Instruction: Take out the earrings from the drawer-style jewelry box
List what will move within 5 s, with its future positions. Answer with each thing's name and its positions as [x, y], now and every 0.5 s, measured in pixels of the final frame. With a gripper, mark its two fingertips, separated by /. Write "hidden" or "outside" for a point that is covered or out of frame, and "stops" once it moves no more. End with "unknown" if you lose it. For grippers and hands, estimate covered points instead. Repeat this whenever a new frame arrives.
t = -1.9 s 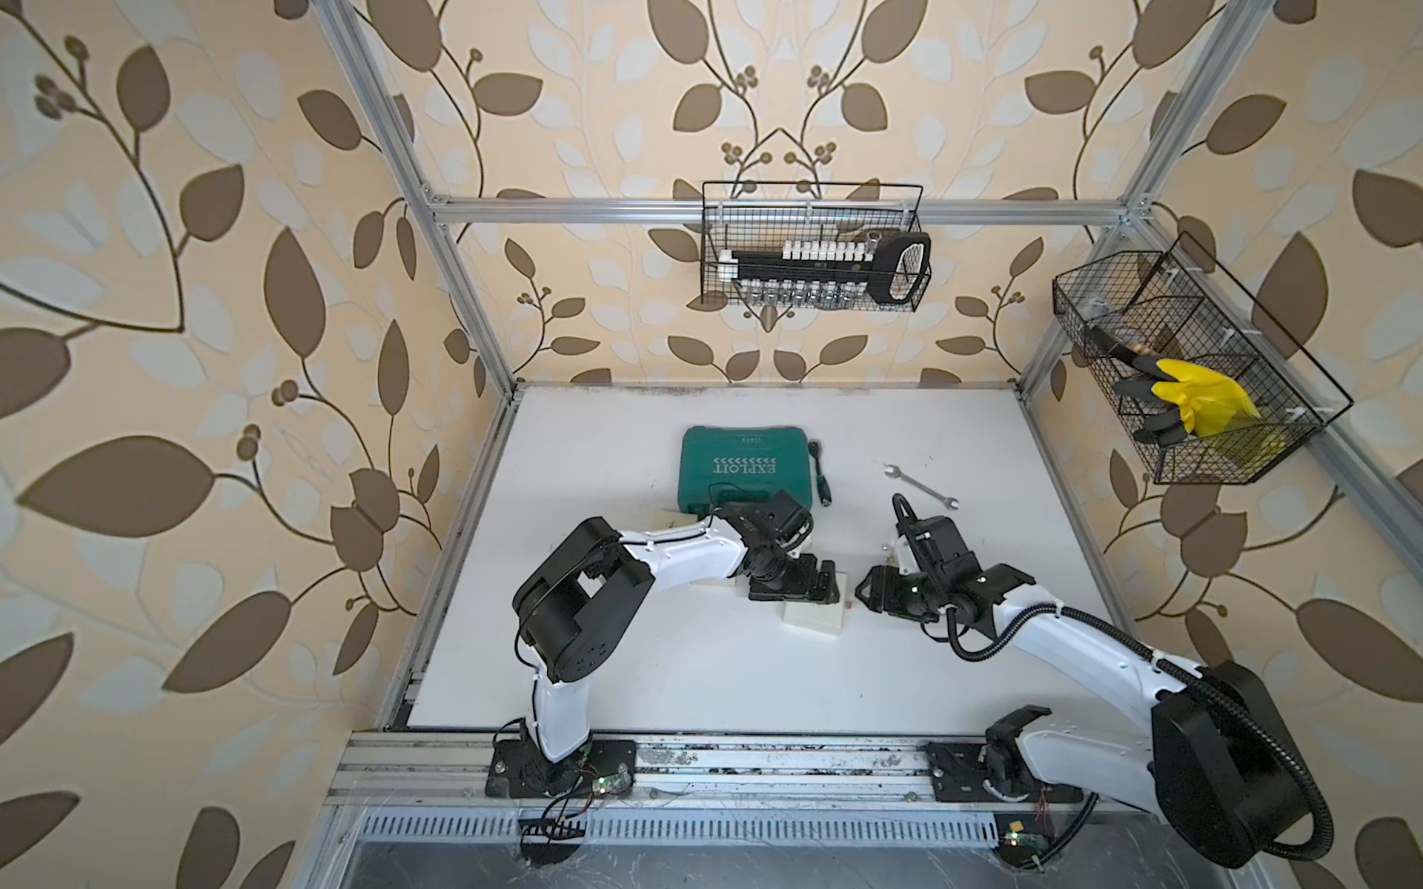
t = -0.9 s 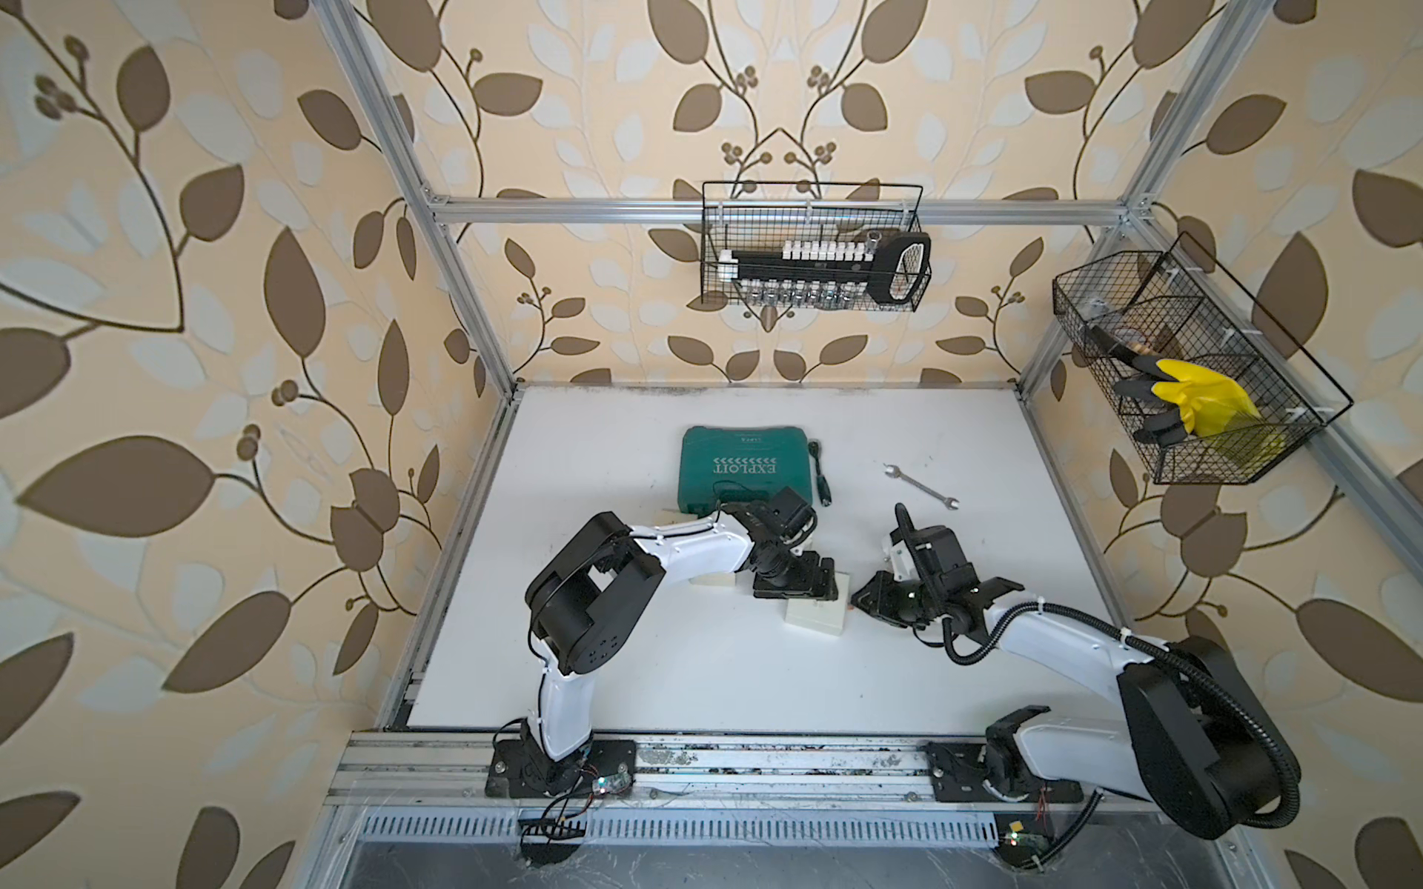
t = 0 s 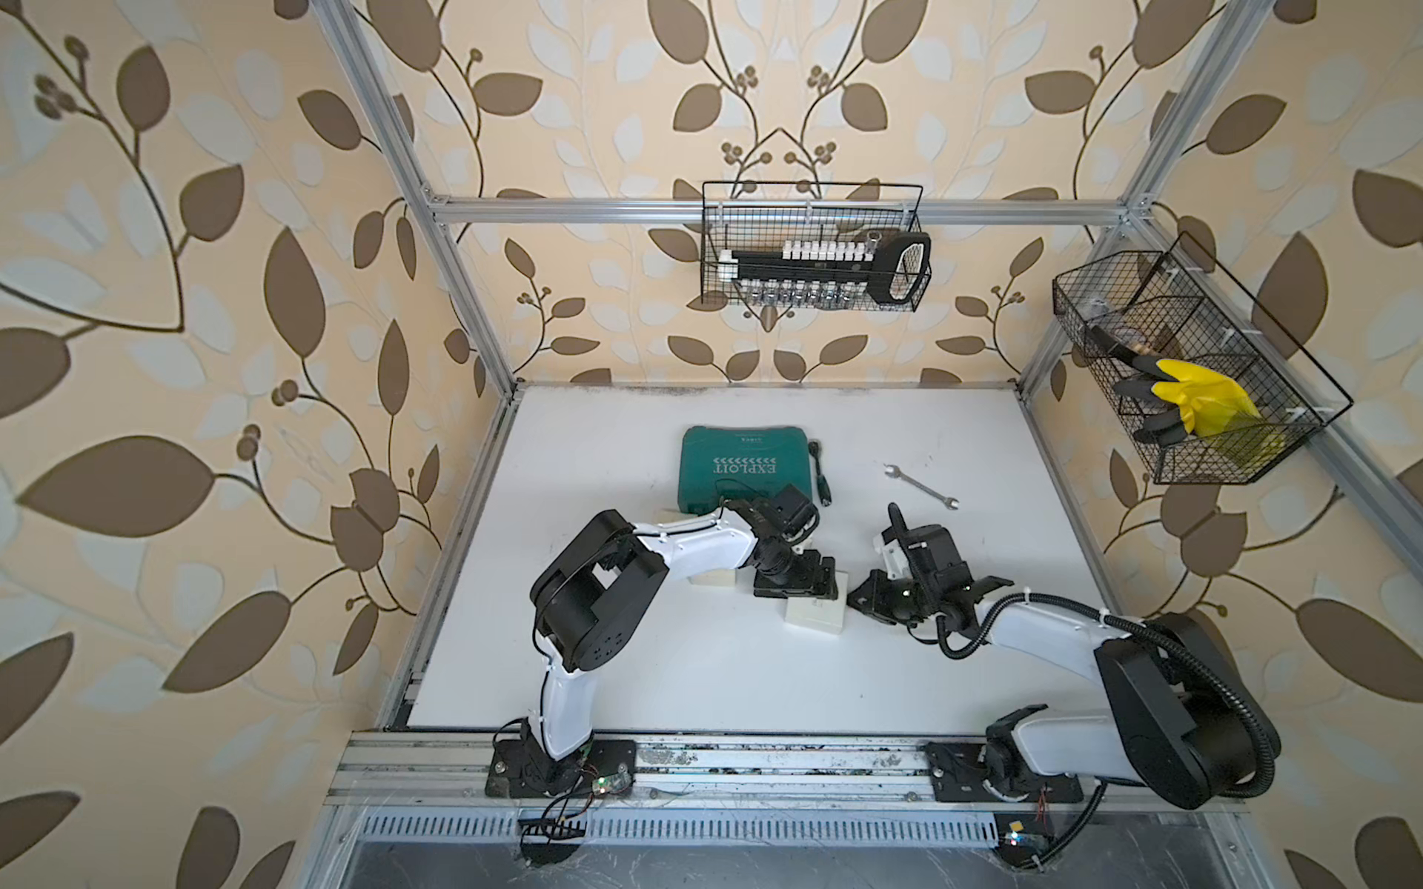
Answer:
cream drawer-style jewelry box: [816, 605] [816, 605] [816, 605] [822, 602] [828, 602] [834, 602] [842, 605] stops
robot's right gripper: [846, 601]/[848, 602] [848, 604]/[848, 604] [851, 604]/[851, 604] [861, 605]/[861, 605] [868, 606]/[868, 606] [877, 603]/[877, 603] [885, 603]/[885, 603] stops

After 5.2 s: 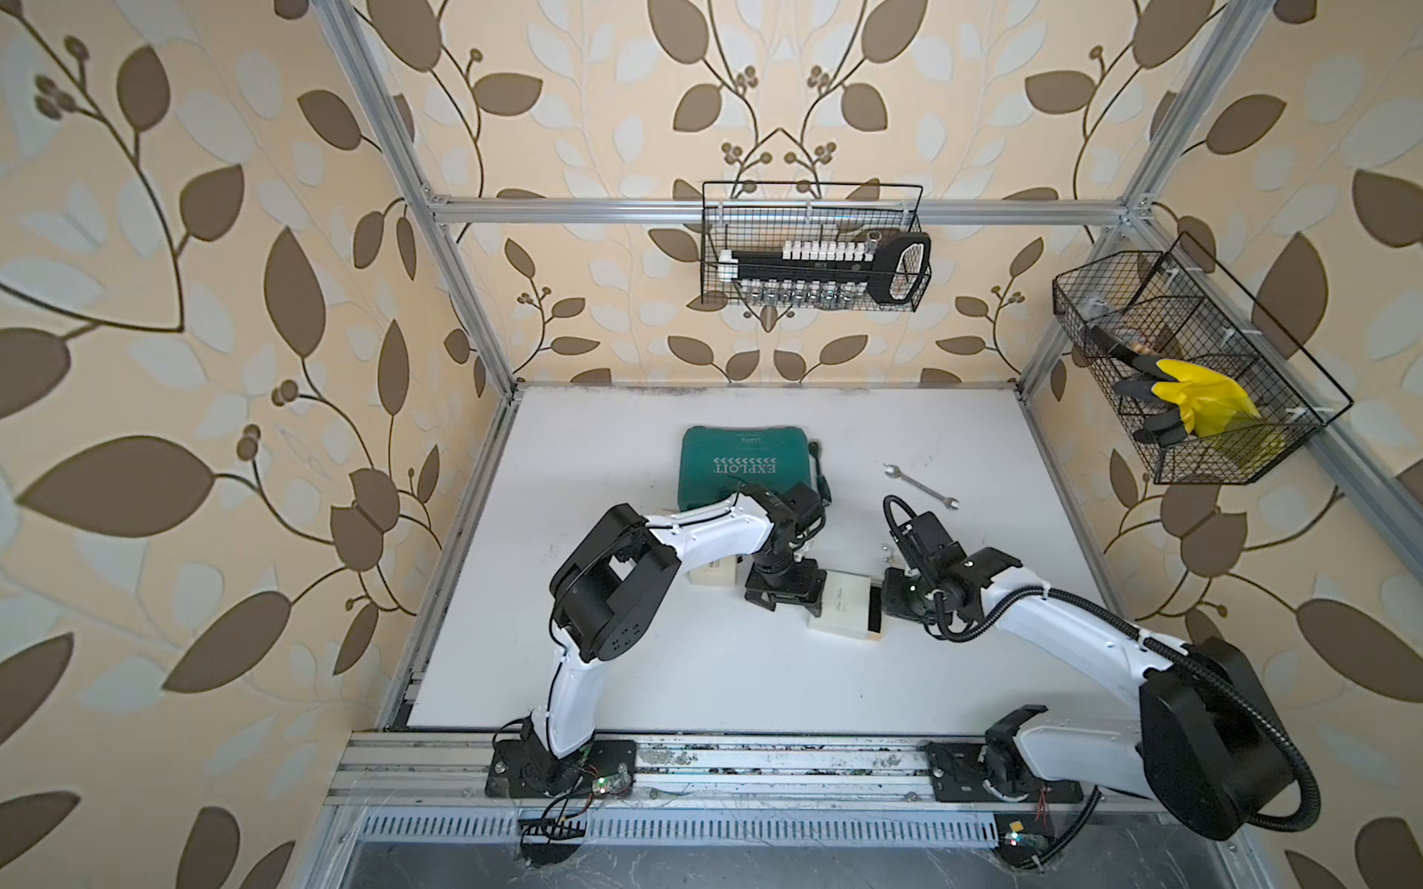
robot's right gripper: [885, 602]/[898, 606] [879, 616]/[896, 619] [891, 622]/[904, 624] [898, 625]/[914, 627] [901, 626]/[917, 629] [897, 597]/[916, 601] [873, 605]/[891, 608] stops

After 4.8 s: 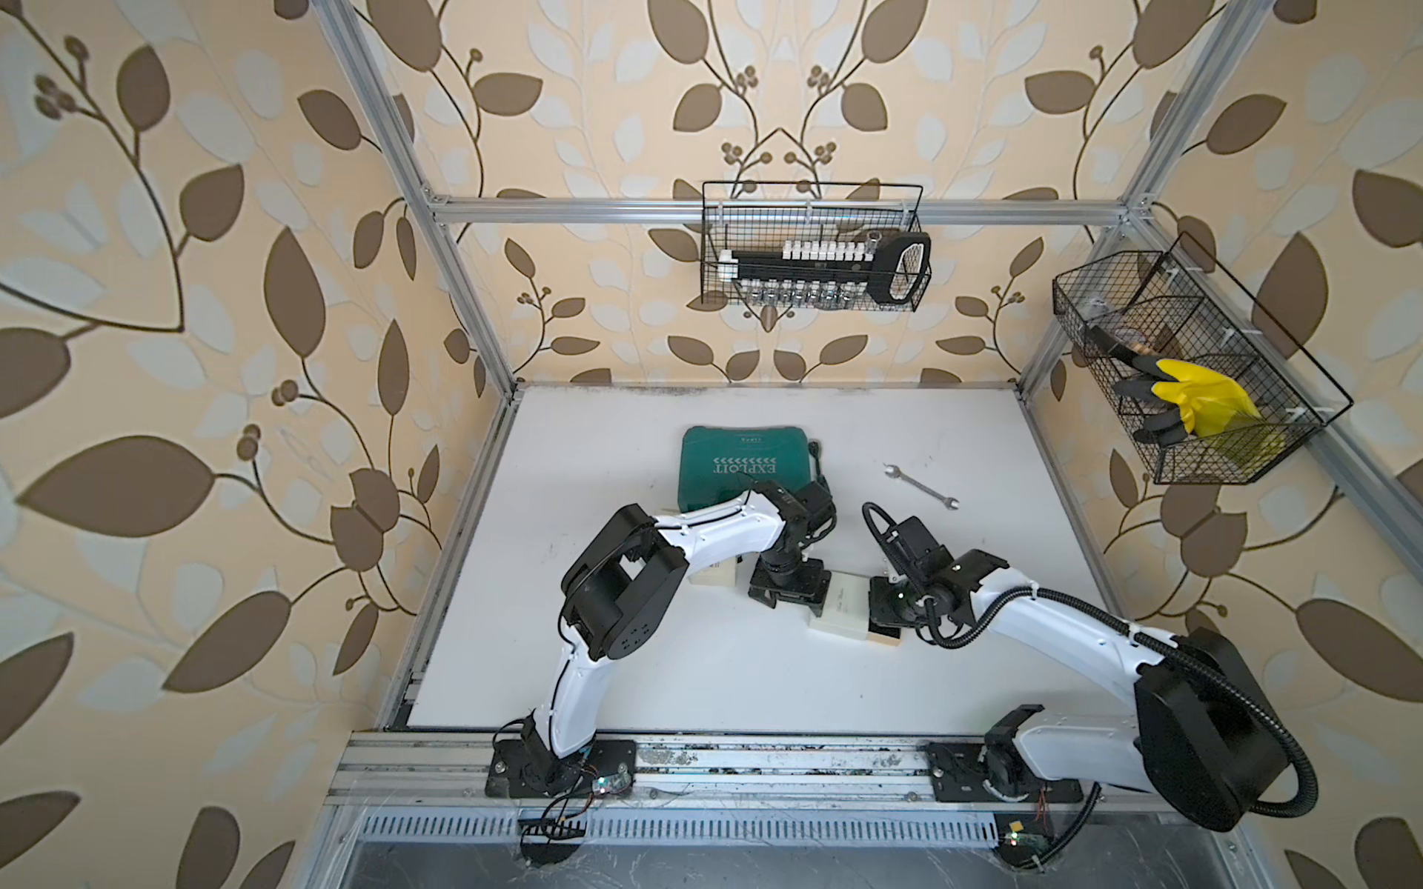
robot's right gripper: [871, 611]/[883, 612] [875, 617]/[879, 617] [877, 612]/[877, 612] [905, 579]/[905, 579] [914, 580]/[925, 583] [890, 571]/[902, 575] [876, 595]/[888, 599] [874, 597]/[886, 600] [872, 594]/[884, 597] [874, 597]/[878, 598] [877, 587]/[878, 587]

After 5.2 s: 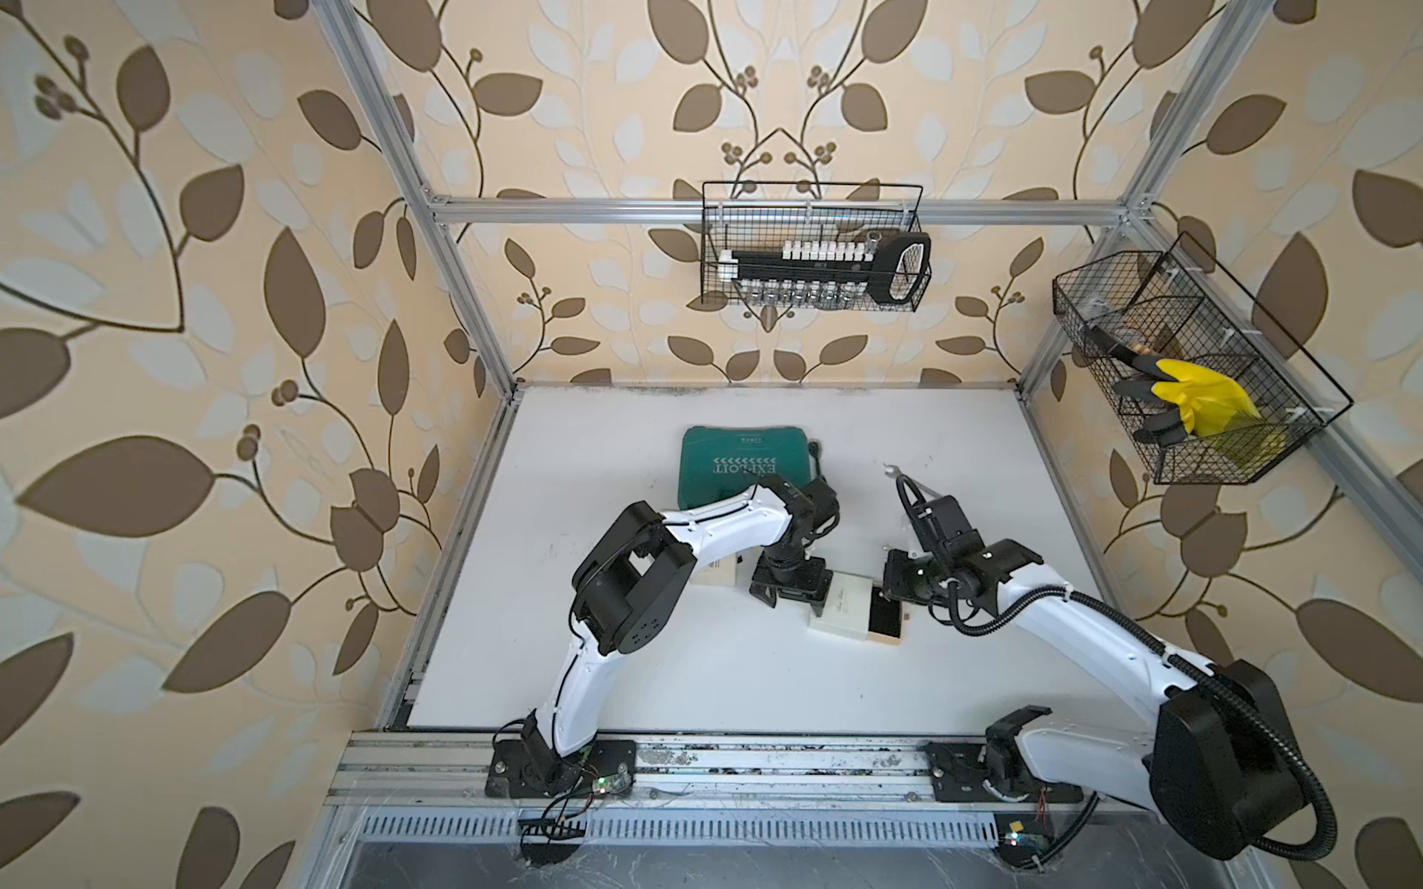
cream drawer-style jewelry box: [856, 609] [856, 609] [856, 609] [852, 609] [828, 610] [818, 604] stops
robot's left gripper: [779, 605]/[819, 614] [779, 604]/[820, 613] [790, 597]/[829, 606] [798, 595]/[838, 603] [801, 599]/[843, 608] [795, 599]/[842, 612] [791, 597]/[840, 611] [767, 575]/[818, 592] [681, 501]/[736, 507] [565, 523]/[618, 513] [564, 522]/[616, 512]
robot's right gripper: [886, 583]/[887, 583] [923, 577]/[925, 578] [919, 582]/[932, 587] [902, 612]/[915, 617] [861, 613]/[875, 615] [846, 603]/[859, 604] [846, 598]/[859, 600] [907, 546]/[927, 552] [936, 504]/[996, 515] [926, 505]/[982, 509] [923, 504]/[977, 507]

